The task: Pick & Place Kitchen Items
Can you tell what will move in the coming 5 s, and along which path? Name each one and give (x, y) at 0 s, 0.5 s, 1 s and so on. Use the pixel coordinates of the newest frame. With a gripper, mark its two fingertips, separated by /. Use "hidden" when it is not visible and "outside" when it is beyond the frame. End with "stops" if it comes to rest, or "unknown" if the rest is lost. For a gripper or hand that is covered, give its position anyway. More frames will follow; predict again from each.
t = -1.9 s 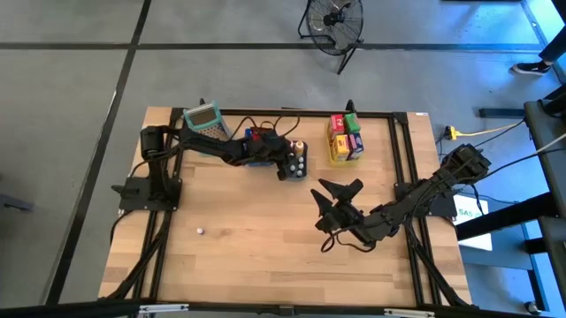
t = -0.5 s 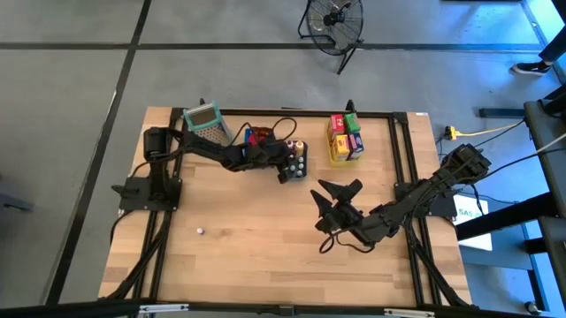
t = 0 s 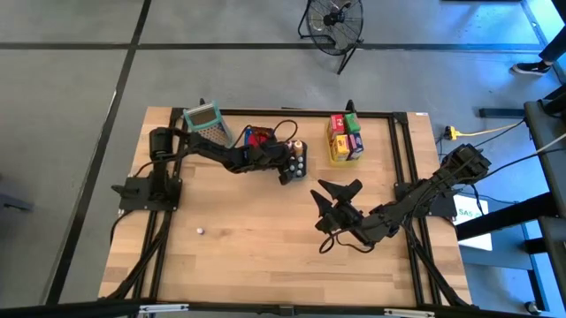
robot's left gripper: (295, 157)/(296, 159) (295, 156)/(297, 159) (297, 156)/(298, 160) (299, 154)/(300, 158) (291, 157)/(291, 161) (282, 178)/(282, 183) (281, 177)/(280, 189) (268, 180)/(267, 196) (222, 201)/(223, 216) (210, 215)/(214, 230) (204, 227)/(209, 241)
robot's right gripper: (311, 190)/(319, 180) (311, 190)/(319, 180) (311, 190)/(319, 180) (312, 190)/(319, 180) (312, 192)/(319, 182) (313, 201)/(321, 190) (314, 207)/(322, 195) (314, 209)/(323, 196) (309, 217)/(316, 204) stops

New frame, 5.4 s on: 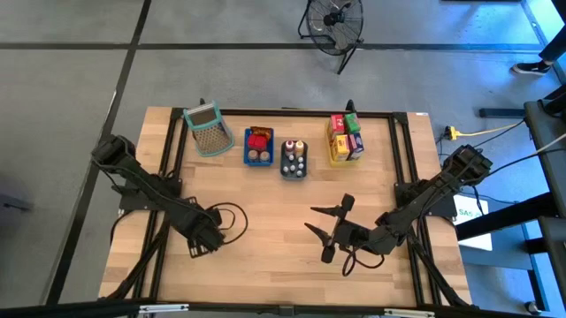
robot's left gripper: (194, 223)/(197, 237) (198, 227)/(202, 240) (195, 224)/(199, 237) (199, 225)/(202, 238) (201, 224)/(204, 237) (200, 227)/(203, 237) (198, 228)/(202, 237) (199, 229)/(202, 235) (200, 230)/(201, 234) (199, 234)/(200, 238) (225, 204)/(226, 208)
robot's right gripper: (305, 223)/(310, 208) (302, 218)/(308, 203) (300, 221)/(305, 206) (299, 220)/(305, 205) (299, 220)/(305, 205) (299, 220)/(305, 205) (299, 220)/(305, 205) (299, 220)/(305, 205) (299, 220)/(305, 205) (308, 242)/(312, 225) (328, 242)/(336, 227)

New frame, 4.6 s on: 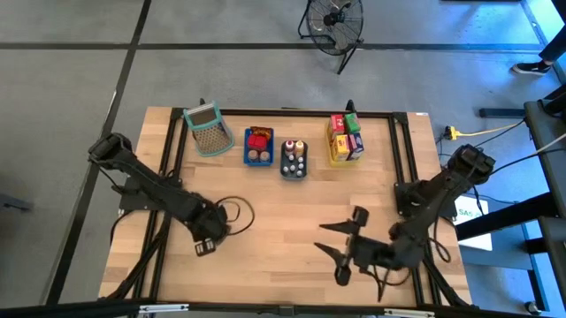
robot's left gripper: (201, 232)/(202, 236) (231, 196)/(232, 200) (261, 174)/(262, 178) (275, 159)/(277, 162) (285, 155)/(287, 157) (285, 157)/(288, 159) stops
robot's right gripper: (313, 244)/(318, 227) (331, 237)/(339, 223) (333, 226)/(342, 214) (340, 240)/(349, 227) (345, 249)/(353, 234) stops

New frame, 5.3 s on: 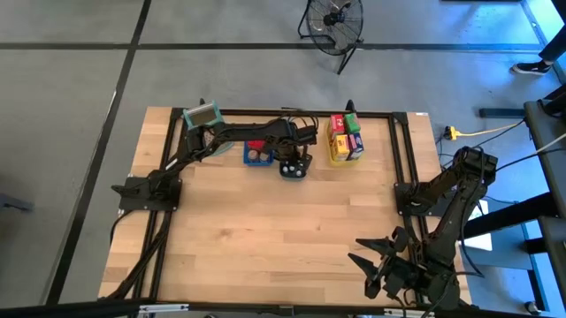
robot's left gripper: (287, 162)/(290, 164) (286, 162)/(290, 164) (285, 162)/(291, 164) (293, 159)/(300, 162) (284, 152)/(289, 156) (275, 150)/(275, 150) (241, 124)/(241, 124) (198, 128)/(198, 128) (226, 148)/(226, 148) (230, 167)/(230, 167) (229, 170)/(229, 170)
robot's right gripper: (349, 254)/(356, 240) (349, 254)/(356, 240) (349, 254)/(356, 240) (349, 254)/(356, 240) (348, 257)/(355, 243) (353, 238)/(354, 237) (368, 198)/(368, 198) (355, 194)/(355, 194) (346, 205)/(346, 205) (345, 207)/(345, 207) (346, 210)/(346, 210)

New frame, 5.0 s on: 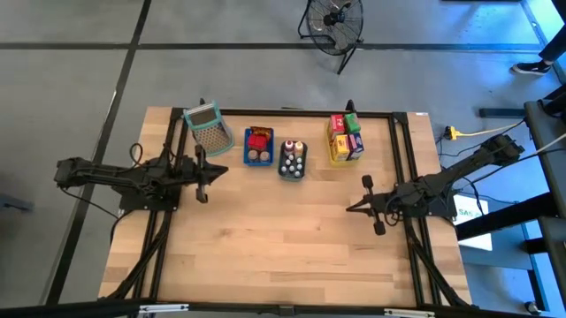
robot's left gripper: (229, 170)/(229, 170) (224, 157)/(224, 157) (225, 174)/(225, 175) (225, 183)/(225, 184) stops
robot's right gripper: (346, 210)/(346, 210) (346, 211)/(346, 211) (349, 210)/(349, 210) (352, 218)/(352, 218) (352, 219)/(352, 219) (352, 219)/(352, 219) (351, 215)/(351, 215) (351, 189)/(351, 189) (357, 181)/(357, 181) stops

